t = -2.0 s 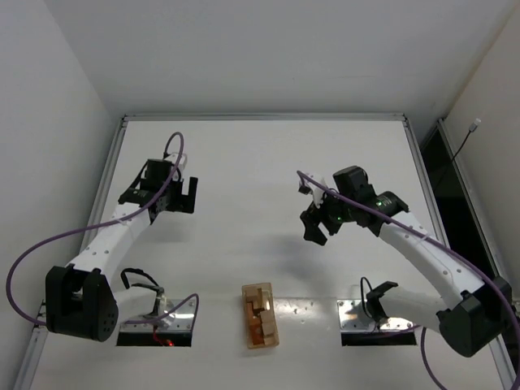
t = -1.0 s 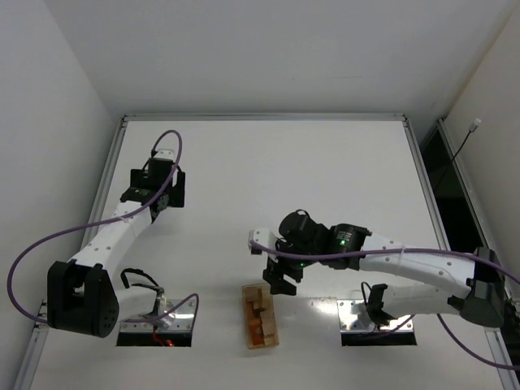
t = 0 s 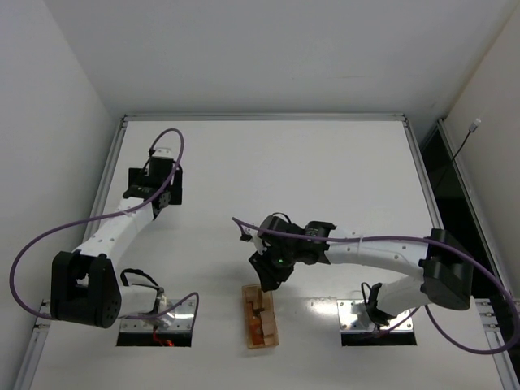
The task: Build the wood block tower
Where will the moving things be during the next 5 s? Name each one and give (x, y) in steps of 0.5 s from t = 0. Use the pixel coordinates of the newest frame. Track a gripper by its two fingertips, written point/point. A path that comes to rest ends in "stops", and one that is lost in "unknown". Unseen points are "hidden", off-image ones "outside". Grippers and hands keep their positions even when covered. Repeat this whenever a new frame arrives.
clear amber plastic box: (260, 315) (260, 315) (260, 315) (266, 315) (274, 314) (278, 272) (284, 219) (284, 180) (278, 182) (275, 187) (275, 188)
long light wood block: (267, 323) (267, 323) (267, 323) (273, 321) (281, 319) hidden hidden (284, 175) (274, 186) (267, 193) (264, 196)
long red-brown wood block: (251, 317) (251, 317) (251, 317) (256, 315) (262, 313) hidden hidden hidden (270, 188) stops
red-brown arch block: (257, 334) (257, 334) (257, 334) (265, 333) (276, 331) hidden hidden hidden (285, 194) stops
striped wood block: (258, 299) (258, 299) (258, 299) (263, 300) (268, 302) hidden hidden (282, 175) (274, 183) hidden (262, 206)
small wood cube: (252, 294) (252, 294) (252, 294) (256, 294) (262, 294) (267, 266) (271, 234) (272, 220) hidden hidden (272, 220)
small wood cube: (269, 340) (269, 340) (269, 340) (278, 336) (291, 332) (291, 288) (290, 233) hidden hidden hidden (288, 215)
small wood cube: (268, 329) (268, 329) (268, 329) (276, 327) (286, 325) hidden hidden (293, 181) (290, 186) (288, 191) (288, 192)
robot's left gripper: (141, 195)/(170, 196) (139, 194)/(168, 195) (140, 194)/(168, 195) (139, 195)/(167, 196) (136, 196)/(165, 197) (136, 193)/(164, 193) (133, 191)/(162, 191) (119, 194)/(149, 192) (107, 194)/(137, 189) (104, 194)/(134, 188) (111, 192)/(141, 187)
robot's right gripper: (264, 290)/(268, 285) (273, 298)/(277, 294) (269, 299)/(272, 297) (270, 298)/(273, 296) (274, 295)/(274, 295) (279, 239)/(279, 239) (287, 182)/(287, 182) (274, 162)/(274, 162) (262, 178)/(262, 178) (247, 206)/(256, 185) (271, 177)/(287, 154)

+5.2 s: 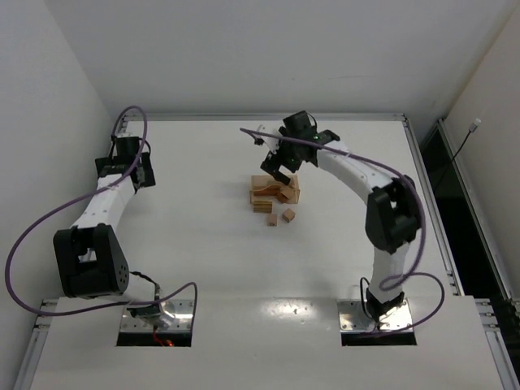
clear amber plastic box: (275, 188) (275, 188) (275, 188) (279, 189) (287, 194) (275, 201) (279, 187) (319, 164) (369, 154) (367, 150) (357, 154)
long light wood block: (263, 197) (263, 197) (263, 196) (266, 196) (274, 198) (267, 212) stops
long red-brown wood block: (266, 192) (266, 192) (267, 192) (270, 192) (279, 195) (269, 202) stops
red-brown arch block: (283, 196) (283, 196) (283, 196) (286, 196) (294, 201) (284, 211) stops
small wood cube: (288, 215) (288, 215) (288, 215) (288, 215) (288, 216) (279, 226) stops
small wood cube: (288, 193) (288, 193) (288, 192) (291, 193) (301, 200) (302, 228) (312, 233) stops
robot's left gripper: (113, 188)/(142, 183) (112, 187)/(141, 182) (114, 191)/(143, 185) (115, 191)/(144, 186) (114, 192)/(142, 186) (110, 192)/(139, 185) (108, 193)/(137, 187) (123, 182)/(153, 178) (139, 177)/(167, 174) stops
robot's right gripper: (276, 179)/(286, 156) (274, 189)/(277, 169) (276, 193)/(279, 175) (277, 182)/(278, 176) (287, 192)/(290, 184) (276, 194)/(281, 185) (277, 182)/(283, 174) (330, 144)/(339, 140) (372, 148)/(380, 148) (372, 146)/(378, 148) (362, 150)/(367, 154)

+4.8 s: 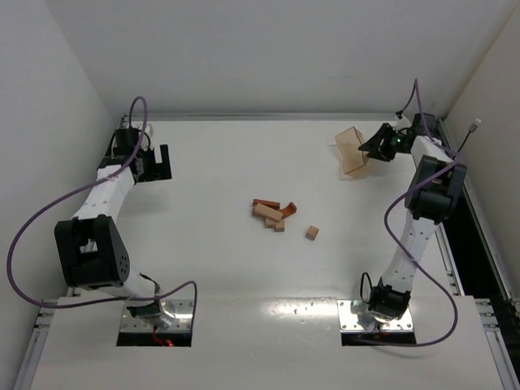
clear amber plastic box: (353, 153) (361, 155) (353, 155) (353, 155) (356, 153) (360, 151) (370, 147) (377, 150) (381, 151) stops
robot's left gripper: (142, 177)/(169, 175) (142, 176)/(169, 174) (143, 178)/(170, 175) (143, 180)/(170, 178) (141, 181)/(169, 178) (141, 181)/(169, 178) (142, 181)/(169, 178) (142, 181)/(169, 178) (142, 181)/(169, 177) (206, 175)/(228, 190) (254, 178)/(262, 187)
robot's right gripper: (361, 150)/(365, 153) (373, 152)/(384, 159) (361, 149)/(375, 151) (360, 148)/(373, 148) (356, 154)/(364, 154) (362, 160)/(362, 160) (391, 145)/(391, 145) (379, 156)/(396, 155) (382, 136)/(404, 135) (340, 175)/(360, 168) (360, 182)/(383, 174)

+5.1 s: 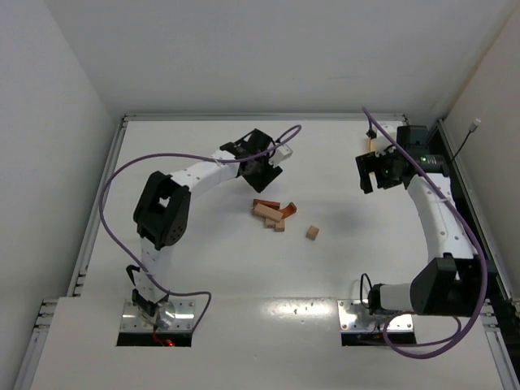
long light wood block: (267, 212) (267, 212) (267, 212) (267, 212) (267, 212) (267, 212) (266, 205) (262, 185) (264, 195) (274, 220) (255, 174)
long red-brown wood block: (266, 204) hidden hidden (266, 204) (266, 204) (266, 204) (266, 204) (266, 204) (269, 212) (278, 240) (280, 242)
striped wood block: (262, 212) hidden hidden hidden (262, 212) (262, 213) (262, 214) (262, 214) (264, 221) (275, 248) (275, 251)
small wood cube: (271, 223) hidden hidden (271, 224) (271, 224) (271, 224) (271, 224) (271, 224) (273, 231) (280, 257) (281, 260)
small wood cube: (279, 226) (279, 226) (279, 226) (279, 226) (279, 226) (279, 226) (279, 226) (279, 226) (283, 230) (295, 244) (297, 248)
robot's left gripper: (257, 180)/(265, 189) (252, 213)/(257, 226) (257, 211)/(263, 229) (265, 201)/(269, 222) (270, 203)/(271, 224) (271, 207)/(272, 223) (269, 209)/(270, 214) (263, 167)/(266, 171) (261, 194)/(264, 199) (284, 232)/(285, 238) (254, 169)/(258, 172)
robot's right gripper: (362, 185)/(385, 178) (365, 189)/(388, 183) (364, 195)/(386, 189) stops

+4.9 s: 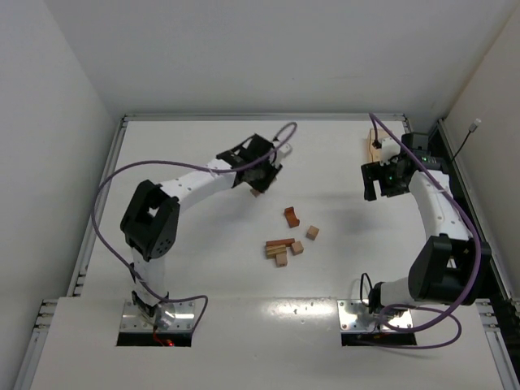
long light wood block: (262, 184) (244, 162) (249, 181) (250, 190) (246, 188) (246, 191) stops
robot's left gripper: (264, 184)/(269, 188) (241, 150)/(247, 151) (251, 180)/(257, 180) (249, 192)/(255, 192) (245, 187)/(251, 187) (246, 188)/(251, 188) (241, 191)/(248, 191) (233, 180)/(257, 180) (154, 150)/(181, 140) (152, 159)/(179, 150) (151, 160)/(178, 150)
robot's right gripper: (365, 196)/(387, 192) (362, 191)/(384, 188) (359, 191)/(381, 189) (359, 191)/(381, 189) (353, 190)/(376, 187) (352, 190)/(374, 187) (351, 189)/(374, 187) (329, 193)/(349, 182) (293, 225)/(298, 209) (291, 241)/(291, 227) (288, 247)/(287, 233)

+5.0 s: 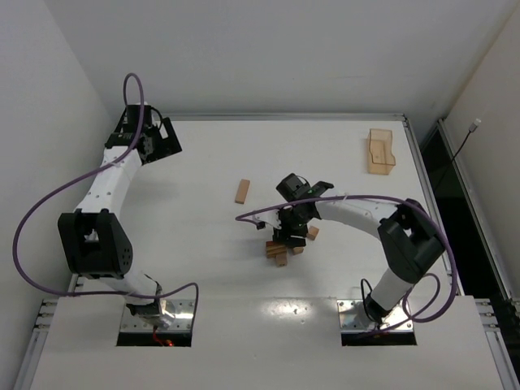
long red-brown wood block: (280, 242) (280, 242) (278, 230) (251, 200) (248, 187) (256, 190) (256, 194) stops
robot's left gripper: (151, 160)/(178, 150) (151, 162)/(177, 153) (151, 162)/(177, 153) (150, 162)/(176, 154) (147, 164)/(174, 156) (146, 164)/(173, 156) (148, 167)/(175, 159) (199, 191)/(218, 190) (223, 189)/(226, 190) (235, 193)/(241, 195) (234, 189)/(242, 191)
robot's right gripper: (288, 247)/(287, 233) (285, 247)/(284, 239) (285, 233)/(285, 232) (253, 207)/(254, 206) (248, 192)/(250, 193) (255, 196)/(256, 197) (248, 192)/(261, 201) (288, 163)/(304, 166) (315, 171)/(332, 167) (327, 175)/(344, 172) (327, 176)/(344, 173)

